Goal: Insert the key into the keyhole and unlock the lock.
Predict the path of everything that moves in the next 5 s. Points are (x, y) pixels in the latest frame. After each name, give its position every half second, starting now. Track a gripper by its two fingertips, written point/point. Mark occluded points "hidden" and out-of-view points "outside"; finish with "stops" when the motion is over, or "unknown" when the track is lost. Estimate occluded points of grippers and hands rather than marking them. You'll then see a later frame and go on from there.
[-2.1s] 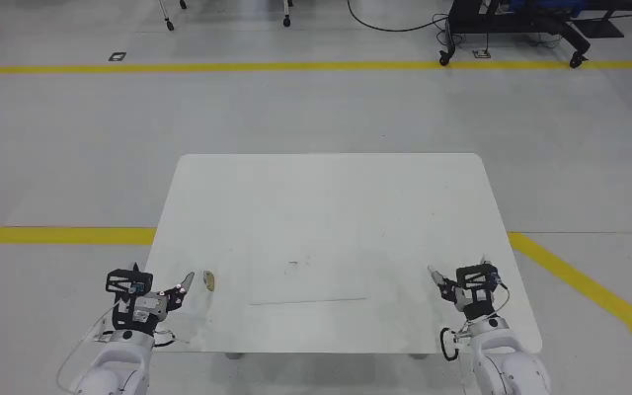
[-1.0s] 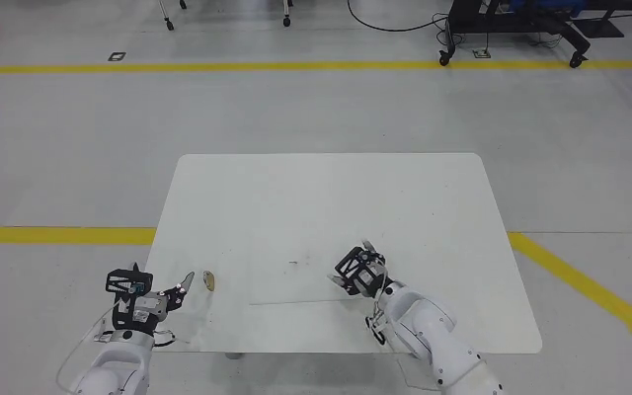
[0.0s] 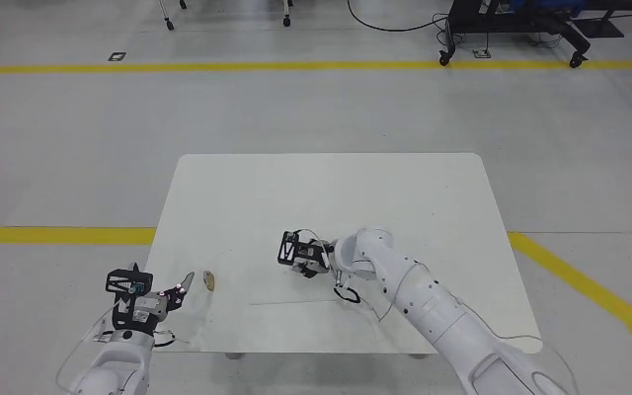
small silver key: hidden hidden (334, 235) (349, 237) (352, 237) (352, 237) (349, 239) (317, 248) (303, 256) stops
robot's left gripper: (133, 267)/(196, 276) (133, 267)/(196, 276) (133, 267)/(196, 276) (133, 267)/(196, 276) (209, 275)/(251, 311) (292, 283)/(273, 308) (283, 273)/(276, 311) (284, 276)/(280, 318) (285, 270)/(289, 302) (287, 262)/(292, 283) (294, 257)/(299, 270)
robot's right gripper: (290, 271)/(296, 249) (288, 253)/(289, 253) (327, 231)/(328, 231) (348, 234)/(348, 234) (348, 234)/(348, 234) (348, 234)/(348, 234) (345, 236)/(345, 236) (316, 243)/(316, 242) (301, 251)/(301, 250) stops

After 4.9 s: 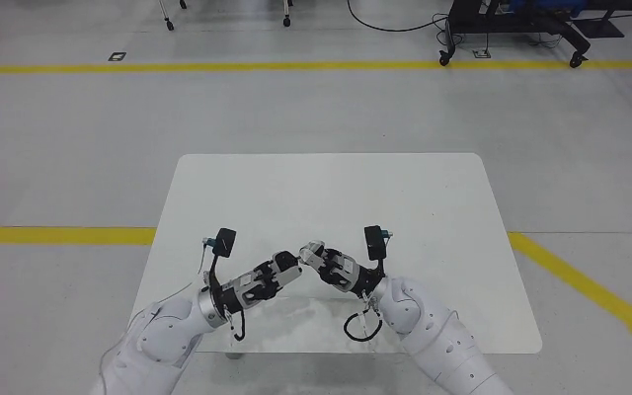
small silver key: (303, 256) (301, 258) (297, 263) (297, 263) (295, 265) (287, 273) (288, 278) (288, 278) (291, 276) (291, 278) (291, 281)
robot's left gripper: (296, 259)/(300, 272) (289, 257)/(293, 268) (291, 260)/(293, 267) (293, 264)/(293, 265) (290, 265)/(290, 265) (281, 274)/(282, 274) (282, 276)/(282, 276) (282, 276)/(282, 277) (274, 266)/(281, 285) (270, 266)/(279, 300) (286, 279)/(287, 281)
robot's right gripper: (301, 251)/(301, 250) (300, 253)/(300, 252) (295, 259)/(295, 259) (295, 260)/(295, 259) (296, 271)/(298, 250) (296, 276)/(297, 259) (290, 286)/(290, 277) (291, 282)/(291, 281) (291, 282)/(291, 281) (292, 283)/(292, 282) (289, 286)/(289, 286)

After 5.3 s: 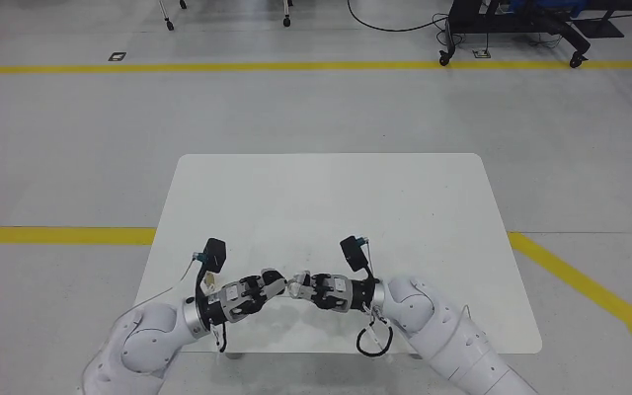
small silver key: (291, 283) (294, 288) (296, 293) (309, 286) (337, 261) (365, 237) (382, 222) stops
brass padlock: (208, 280) (208, 280) (208, 280) (208, 280) (208, 280) (208, 280) (208, 280) (209, 280) (210, 279) (216, 279) (244, 286)
robot's left gripper: (286, 280)/(286, 280) (288, 291)/(288, 292) (294, 295)/(294, 296) (286, 284)/(292, 298) (220, 252)/(243, 295) (194, 242)/(228, 282) (176, 268)/(228, 293) (196, 270)/(232, 282) (205, 272)/(220, 277) (210, 277)/(211, 277) (248, 279)/(248, 279)
robot's right gripper: (288, 288)/(288, 288) (303, 303)/(302, 276) (294, 300)/(294, 297) (295, 296)/(295, 296) (375, 225)/(375, 225) (382, 225)/(382, 225) stops

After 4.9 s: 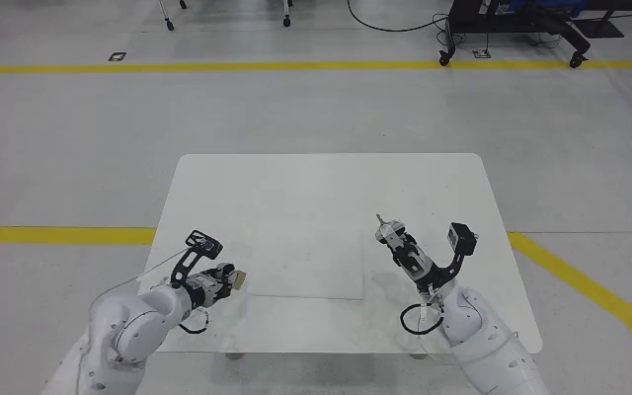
small silver key: (382, 222) (382, 222) (363, 223) (344, 225) (325, 239) (300, 262) (294, 274) (300, 278) (332, 249) (342, 217) (334, 226)
brass padlock: (236, 278) (275, 318) (283, 280) (285, 254) (288, 251) (300, 249) (302, 246) (297, 244) (299, 250) (314, 253) (315, 255)
robot's left gripper: (236, 273)/(237, 274) (275, 311)/(275, 311) (276, 272)/(276, 272) (285, 246)/(285, 246) (276, 227)/(276, 227) (298, 238)/(299, 238) (299, 244)/(299, 244) (292, 241)/(292, 241) (293, 247)/(293, 247) (307, 251)/(307, 251) (315, 247)/(316, 247)
robot's right gripper: (382, 225)/(382, 225) (382, 225)/(382, 225) (368, 225)/(368, 225) (345, 223)/(346, 222) (312, 261)/(312, 261) (288, 274)/(288, 274) (298, 268)/(299, 267) (301, 281)/(301, 281) (333, 251)/(333, 251) (342, 220)/(342, 219) (333, 226)/(333, 226)

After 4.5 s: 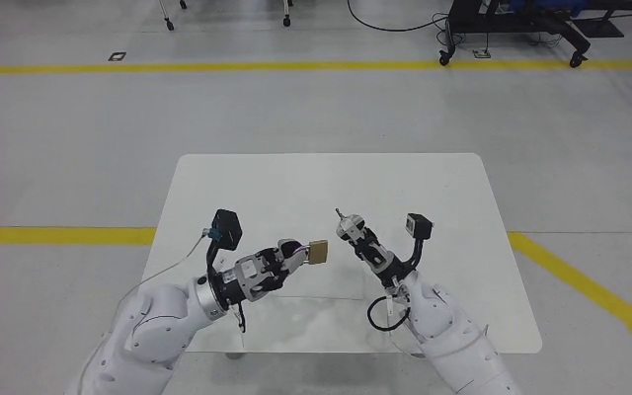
small silver key: (342, 217) (334, 226) (327, 234) (327, 253) (354, 244) (327, 251) (318, 258) (315, 265) (313, 270) (313, 272) (315, 277)
brass padlock: (314, 253) (315, 255) (316, 258) (304, 263) (287, 256) (274, 245) (279, 248) (287, 251) stops
robot's left gripper: (307, 251)/(307, 251) (315, 247)/(316, 247) (314, 245)/(315, 245) (311, 243)/(312, 243) (297, 238)/(297, 238) (286, 230)/(286, 230) (290, 235)/(290, 235) (293, 239)/(294, 239) (295, 240)/(295, 241) stops
robot's right gripper: (342, 220)/(342, 219) (333, 226)/(333, 226) (330, 235)/(330, 235) (321, 258)/(321, 257) (363, 243)/(363, 243) (326, 258)/(326, 257) (316, 263)/(316, 263) (314, 268)/(315, 268) (312, 271)/(313, 271) (316, 277)/(317, 277) (314, 279)/(314, 279)

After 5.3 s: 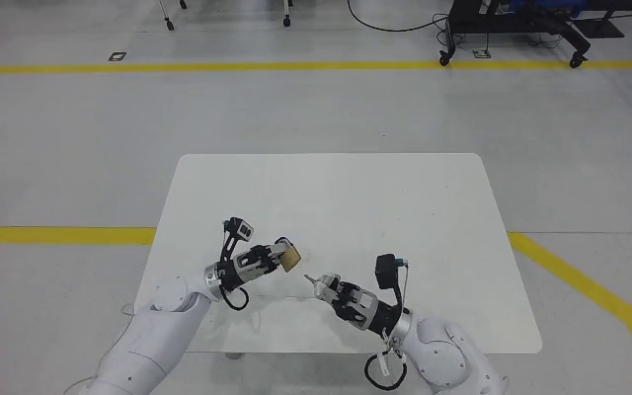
small silver key: (313, 281) (312, 276) (312, 273) (311, 270) (309, 271) (307, 274) (309, 267) (318, 250) (317, 248) stops
brass padlock: (288, 256) (296, 250) (297, 251) (297, 252) (295, 251) (292, 247) (296, 240) (299, 234) stops
robot's left gripper: (293, 244)/(293, 244) (301, 239)/(301, 238) (300, 240)/(300, 240) (300, 239)/(300, 239) (301, 240)/(301, 240) (295, 235)/(295, 235) (299, 229)/(299, 229) (300, 224)/(300, 224) stops
robot's right gripper: (314, 285)/(314, 284) (312, 279)/(313, 279) (315, 269)/(315, 269) (314, 269)/(314, 269) (314, 266)/(314, 266) (310, 272)/(310, 272) (311, 268)/(311, 268) (321, 249)/(321, 249) (320, 244)/(320, 244) stops

